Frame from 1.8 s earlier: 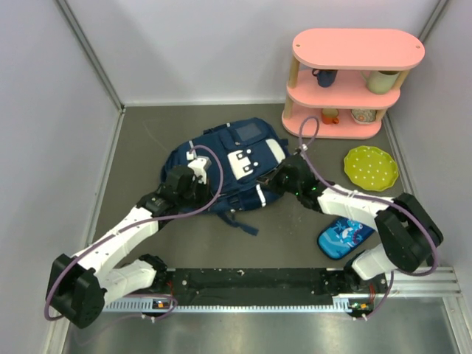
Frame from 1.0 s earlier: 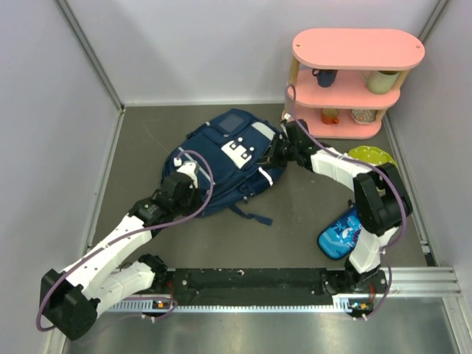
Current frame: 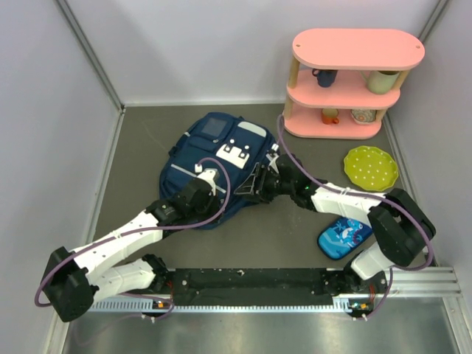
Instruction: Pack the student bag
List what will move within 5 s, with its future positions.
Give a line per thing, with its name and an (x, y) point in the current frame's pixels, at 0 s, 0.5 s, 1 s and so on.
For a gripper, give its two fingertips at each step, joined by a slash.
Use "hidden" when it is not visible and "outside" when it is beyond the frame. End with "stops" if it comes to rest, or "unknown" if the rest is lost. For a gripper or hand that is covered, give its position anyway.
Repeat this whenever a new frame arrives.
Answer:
robot's left gripper: (221, 215)/(221, 215) (222, 215)/(222, 215) (220, 214)/(220, 214) (191, 207)/(191, 207) (179, 200)/(179, 200) (179, 196)/(179, 196) (179, 192)/(204, 193) (204, 180)/(227, 192) (221, 174)/(239, 193) (229, 180)/(244, 199) (240, 187)/(240, 187)
robot's right gripper: (236, 192)/(244, 197) (235, 190)/(241, 194) (238, 189)/(239, 189) (251, 182)/(251, 182) (253, 179)/(253, 179) (256, 176)/(256, 176) (256, 175)/(256, 175) (255, 172)/(255, 172) stops

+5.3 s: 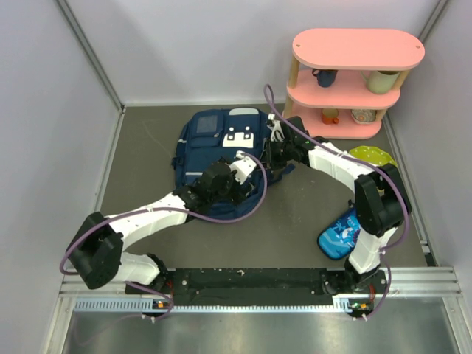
navy blue backpack: (223, 164) (224, 163) (225, 162) (226, 161) (231, 178) stops
blue cartoon pencil case: (347, 232) (347, 232) (347, 232) (347, 232) (347, 232) (346, 232) (336, 224) (302, 209) (287, 207) (286, 208) (283, 207)
robot's left gripper: (228, 174)/(245, 191) (230, 174)/(245, 190) (242, 182)/(242, 182) (239, 179)/(239, 179) (243, 185)/(243, 185) stops
robot's right gripper: (256, 170)/(257, 170) (257, 169)/(257, 169) (257, 168)/(259, 168) (285, 166)/(302, 170) (338, 195)/(358, 216) (361, 223)/(375, 248) (338, 208)/(356, 227) (298, 197)/(314, 209) (283, 197)/(297, 206) stops

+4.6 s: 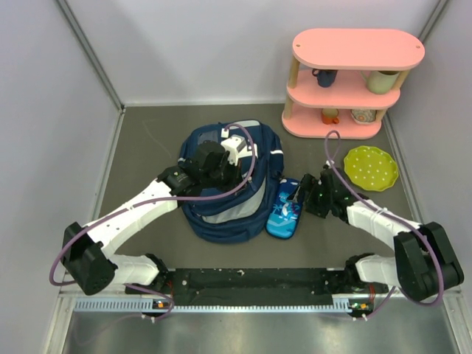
blue cartoon pencil case: (285, 208) (282, 207) (280, 206) (280, 203) (281, 200) (282, 198) (262, 205) (252, 199) hidden hidden hidden
robot's left gripper: (245, 186)/(245, 186) (245, 186)/(245, 186) (244, 186)/(244, 186) (245, 187)/(245, 187) (245, 184)/(245, 184) (244, 181)/(244, 181) (241, 175)/(241, 175) (247, 176)/(247, 176) (253, 177)/(253, 177) (251, 175)/(251, 175) (235, 175)/(255, 179)
robot's right gripper: (288, 200)/(306, 209) (281, 199)/(293, 207) (283, 197)/(293, 203) (280, 203)/(284, 206) (290, 199)/(292, 200) (285, 195)/(287, 196) (267, 199)/(268, 200) (253, 189)/(254, 191) (239, 174)/(241, 176) (246, 176)/(262, 186) (284, 185)/(301, 194)

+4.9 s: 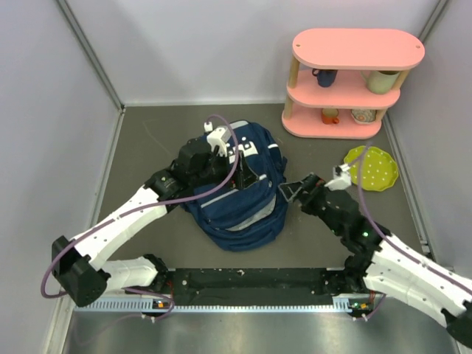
navy blue backpack: (235, 186) (235, 186) (235, 185) (237, 179) (233, 176) stops
robot's left gripper: (238, 174)/(257, 178) (188, 189)/(210, 183) (200, 197)/(215, 192) (216, 191)/(216, 191) stops
robot's right gripper: (281, 185)/(297, 194) (270, 198)/(289, 202) (260, 205)/(271, 206) (279, 190)/(280, 191) (277, 172)/(296, 177) (243, 214)/(253, 219) (233, 219)/(240, 225) (235, 219)/(239, 223) (237, 216)/(240, 219) (241, 212)/(241, 212) (256, 217)/(256, 217)

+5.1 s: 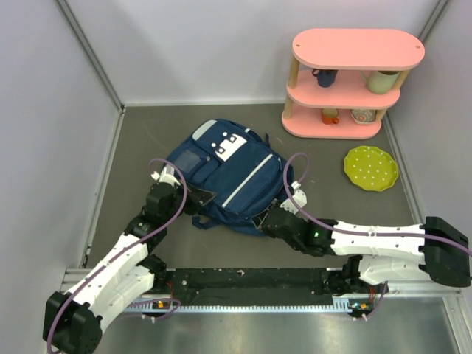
robot's right gripper: (254, 217)/(256, 219) (232, 219)/(240, 224) (236, 216)/(240, 219) (244, 215)/(248, 219) (252, 214)/(254, 216) (255, 216)/(255, 216) (258, 221)/(259, 221) (251, 223)/(259, 225) (250, 226)/(254, 228) (246, 226)/(250, 228) (242, 226)/(244, 228)

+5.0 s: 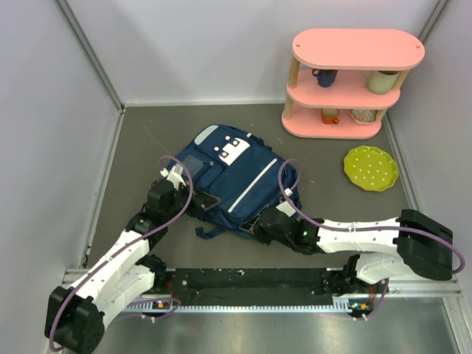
navy blue backpack: (236, 182) (235, 183) (233, 183) (230, 186) (223, 189) (219, 190) (219, 190) (217, 188) (214, 186) (211, 183) (211, 179)
robot's left gripper: (220, 200)/(220, 200) (219, 200)/(219, 200) (216, 201)/(216, 201) (210, 201)/(210, 201) (180, 197)/(186, 194) (185, 215)/(197, 204) (201, 228)/(213, 217) (204, 217)/(204, 217) (194, 217)/(194, 217) (193, 213)/(193, 213) (203, 199)/(203, 199)
robot's right gripper: (242, 226)/(244, 228) (252, 227)/(252, 227) (273, 222)/(273, 222) (288, 206)/(288, 206) (279, 205)/(279, 205) (276, 207)/(276, 207) (273, 208)/(273, 208) (274, 205)/(274, 205) (271, 189)/(271, 189) (266, 175)/(266, 175) (280, 186)/(280, 186)

